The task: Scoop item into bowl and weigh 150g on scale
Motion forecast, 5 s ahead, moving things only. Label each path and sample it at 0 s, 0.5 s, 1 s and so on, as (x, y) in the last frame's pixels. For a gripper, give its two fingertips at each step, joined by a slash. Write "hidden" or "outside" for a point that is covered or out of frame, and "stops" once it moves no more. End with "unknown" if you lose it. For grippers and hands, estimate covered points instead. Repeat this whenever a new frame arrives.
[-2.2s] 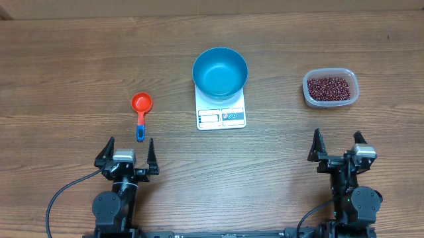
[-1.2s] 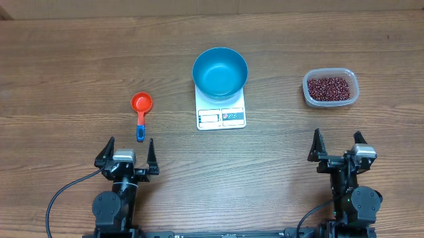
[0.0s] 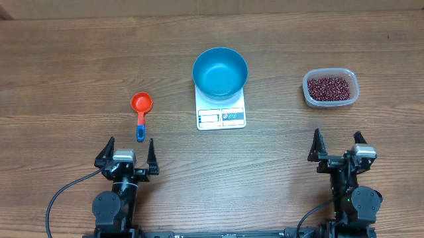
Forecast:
robot's left gripper: (115, 138)/(151, 140) (115, 138)/(151, 140) (115, 138)/(151, 140) (111, 139)/(148, 140) (110, 139)/(147, 139) (114, 143)/(150, 143) (106, 147)/(144, 146) (103, 138)/(143, 138) (105, 139)/(145, 138) (105, 141)/(145, 140) (108, 142)/(146, 141)

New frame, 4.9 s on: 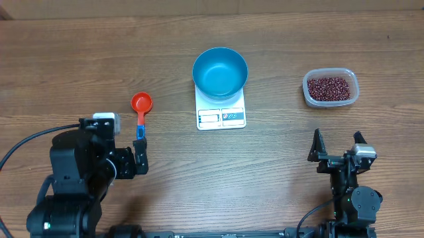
robot's left gripper: (106, 142)/(145, 141) (115, 140)/(151, 138) (102, 131)/(139, 125) (100, 130)/(135, 123) (102, 126)/(136, 118) (103, 120)/(136, 113) (109, 119)/(140, 112) (112, 117)/(142, 110) (110, 112)/(140, 106) (110, 109)/(140, 102) (108, 109)/(138, 103)

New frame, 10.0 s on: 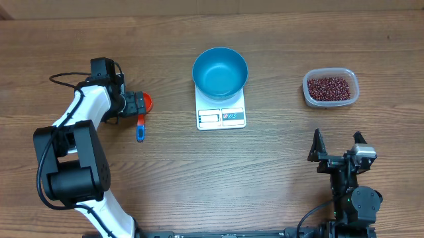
red measuring scoop with blue handle tip: (141, 114) (141, 114) (139, 115) (138, 116) (136, 116) (132, 116) (129, 116) (129, 117) (139, 132) (151, 144) (168, 153)
robot's left gripper: (113, 114)/(142, 108) (116, 113)/(139, 108) (121, 112)/(134, 109) (123, 111)/(132, 109) (127, 110)/(128, 110) (128, 110)/(128, 109) (126, 114)/(126, 114) (119, 104)/(119, 103) (133, 130)/(133, 130) (135, 150)/(135, 150) (152, 160)/(152, 160)

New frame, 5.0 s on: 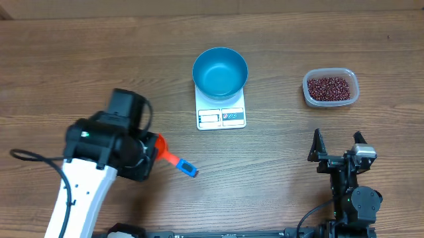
red measuring scoop with blue handle tip: (168, 153) (182, 150) (191, 147) (195, 149) (195, 149) (195, 149) (193, 151) (193, 151) (194, 150) (195, 149) (197, 146)
robot's left gripper: (152, 160)/(152, 160) (164, 159)/(165, 159) (177, 157)/(177, 157) (180, 159)/(180, 159) (181, 157)/(181, 157) (180, 159)/(180, 159) (179, 161)/(179, 161) (179, 161)/(179, 161) (179, 161)/(179, 160) stops
robot's right gripper: (318, 131)/(355, 133) (318, 131)/(355, 133) (318, 131)/(355, 133) (318, 131)/(355, 133) (319, 131)/(355, 133) (307, 132)/(343, 124) (298, 138)/(321, 129) (298, 142)/(316, 132) (286, 139)/(298, 135) (281, 136)/(286, 142) (280, 137)/(282, 150)

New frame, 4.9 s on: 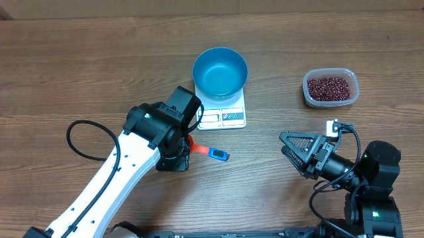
red measuring scoop with blue handle tip: (195, 147) (203, 141) (225, 135) (235, 136) (239, 138) (242, 139) (244, 139) (246, 138) (248, 136) (253, 128) (254, 124)
robot's left gripper: (181, 158)/(181, 158) (187, 153)/(187, 153) (212, 141)/(212, 141) (221, 143)/(221, 143) (228, 147)/(228, 146) (228, 146)/(228, 146) (229, 144)/(229, 144) (230, 145)/(230, 145) (232, 143)/(232, 142) (238, 132)/(238, 132) (238, 129)/(238, 129)
robot's right gripper: (281, 136)/(283, 147) (279, 140)/(281, 155) (274, 143)/(277, 156) (264, 145)/(273, 157) (261, 139)/(270, 153) (259, 138)/(267, 148) (255, 142)/(262, 147) (251, 145)/(256, 147) (253, 144)/(256, 146) (255, 135)/(259, 137) (257, 132)/(260, 134)

